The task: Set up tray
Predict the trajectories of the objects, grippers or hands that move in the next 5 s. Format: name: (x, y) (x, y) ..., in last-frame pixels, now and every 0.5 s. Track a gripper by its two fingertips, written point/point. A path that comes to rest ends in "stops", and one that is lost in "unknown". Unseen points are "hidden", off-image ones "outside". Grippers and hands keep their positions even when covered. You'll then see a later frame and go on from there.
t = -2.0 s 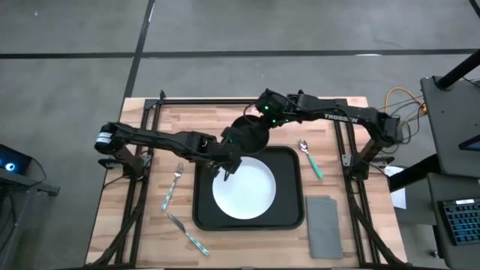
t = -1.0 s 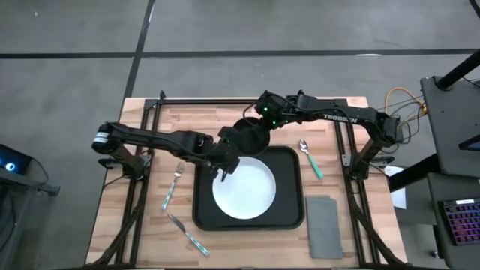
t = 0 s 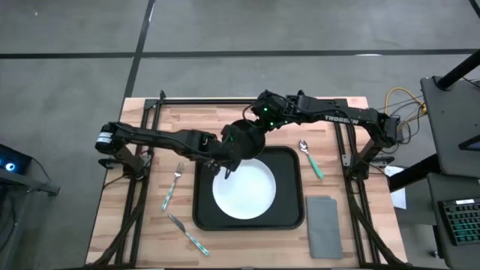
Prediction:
black bowl: (246, 139) (244, 151) (241, 162) (240, 171) (241, 176) (241, 180) stops
robot's left gripper: (236, 143)/(232, 150) (234, 150)/(234, 150) (232, 162)/(231, 163) (234, 189)/(234, 190) (236, 195)/(236, 195) (235, 196)/(234, 196) (237, 192)/(235, 197) (234, 180)/(232, 187) (197, 159)/(196, 167) stops
robot's right gripper: (253, 127)/(253, 127) (254, 127)/(255, 125) (281, 116)/(284, 106) (284, 129)/(287, 119) (283, 129)/(286, 119) (283, 128)/(286, 118) (283, 128)/(286, 118) (294, 125)/(299, 116) (307, 161)/(310, 154) (316, 174)/(319, 165) (317, 188)/(318, 178)

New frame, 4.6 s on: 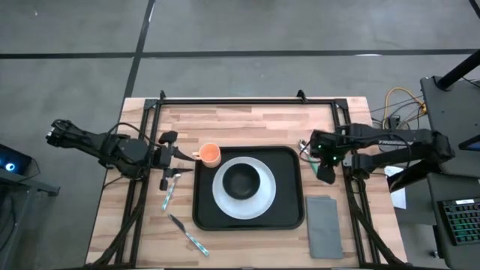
gray folded napkin: (324, 227) (324, 227) (324, 227) (324, 227) (324, 226) (323, 223) (323, 218) (323, 217) (316, 216) (304, 209) (297, 193)
robot's right gripper: (319, 177)/(321, 168) (316, 189)/(317, 179) (312, 200)/(312, 190) (313, 203)/(314, 193) (309, 203)/(311, 194) (310, 199)/(310, 198) (320, 190)/(320, 190) (314, 199)/(314, 199) (314, 211)/(314, 211) (295, 193)/(295, 193) (285, 169)/(285, 169)

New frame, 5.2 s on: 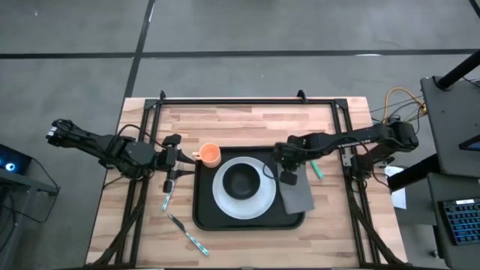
gray folded napkin: (295, 187) (295, 188) (295, 188) (295, 188) (293, 187) (289, 185) (287, 184) stops
robot's right gripper: (283, 165)/(283, 165) (283, 169)/(283, 167) (281, 170)/(283, 164) (290, 199)/(291, 196) (289, 204)/(289, 204) (282, 200)/(282, 200) (277, 199)/(277, 199) (274, 199)/(274, 199) (279, 203)/(279, 203) (273, 203)/(273, 203) (277, 196)/(277, 196)

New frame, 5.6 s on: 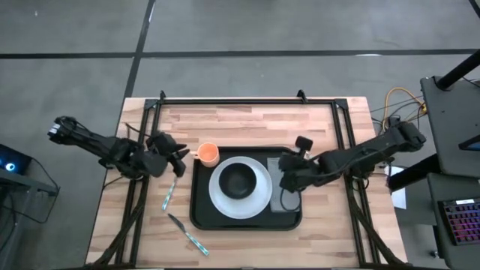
robot's left gripper: (187, 145)/(190, 149) (182, 157)/(184, 159) (173, 175)/(176, 176) (169, 191)/(171, 192) (164, 197)/(169, 199) (166, 193)/(172, 195) (166, 195)/(173, 198) (163, 193)/(170, 196) (162, 198)/(168, 201) (165, 200)/(169, 203) (167, 201)/(168, 201)
robot's right gripper: (282, 156)/(282, 156) (287, 154)/(290, 150) stops

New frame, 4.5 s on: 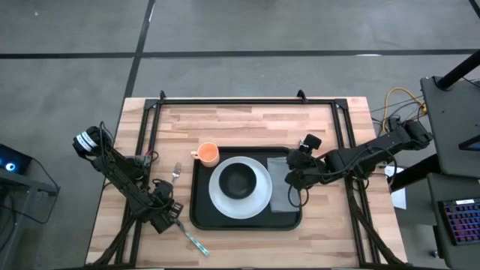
fork with teal patterned handle: (172, 186) (175, 184) (183, 174) (198, 157) (215, 145) (225, 148) (231, 149) (231, 151) (231, 154) (239, 153) (252, 151)
robot's left gripper: (165, 200)/(169, 203) (167, 201)/(168, 201) (176, 189)/(178, 190) (195, 166)/(196, 167) (215, 147)/(216, 147) (224, 149)/(226, 150) (228, 150)/(229, 151) (228, 155)/(229, 155) (228, 154)/(229, 155) (228, 155)/(230, 156) (224, 151)/(231, 155)
robot's right gripper: (288, 156)/(291, 150) (288, 156)/(290, 151) (282, 159)/(285, 152) (268, 161)/(273, 151) (260, 156)/(264, 147) (246, 152)/(249, 145) (238, 151)/(240, 145) (234, 148)/(236, 142) (227, 150)/(228, 146) (228, 149)/(228, 148) (250, 147)/(250, 147)

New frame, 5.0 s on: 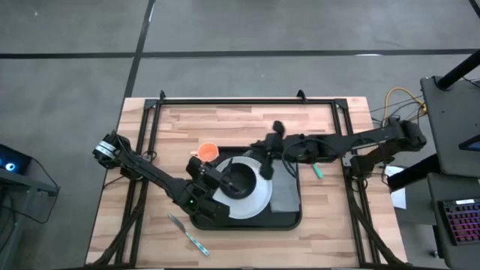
fork with teal patterned handle: (252, 151) (276, 168) (284, 188) (287, 193) (286, 192) (285, 189) (288, 191) (289, 193) stops
robot's left gripper: (224, 151)/(231, 155) (223, 150)/(232, 156) (221, 155)/(228, 163) (220, 155)/(228, 163) (222, 158)/(229, 167) (224, 160)/(230, 169) (225, 163)/(231, 172) stops
robot's right gripper: (250, 147)/(250, 147) (276, 166)/(276, 166) (279, 185)/(279, 185) (283, 189)/(283, 189) (279, 188)/(279, 188) (279, 182)/(279, 182) (283, 185)/(283, 185) stops

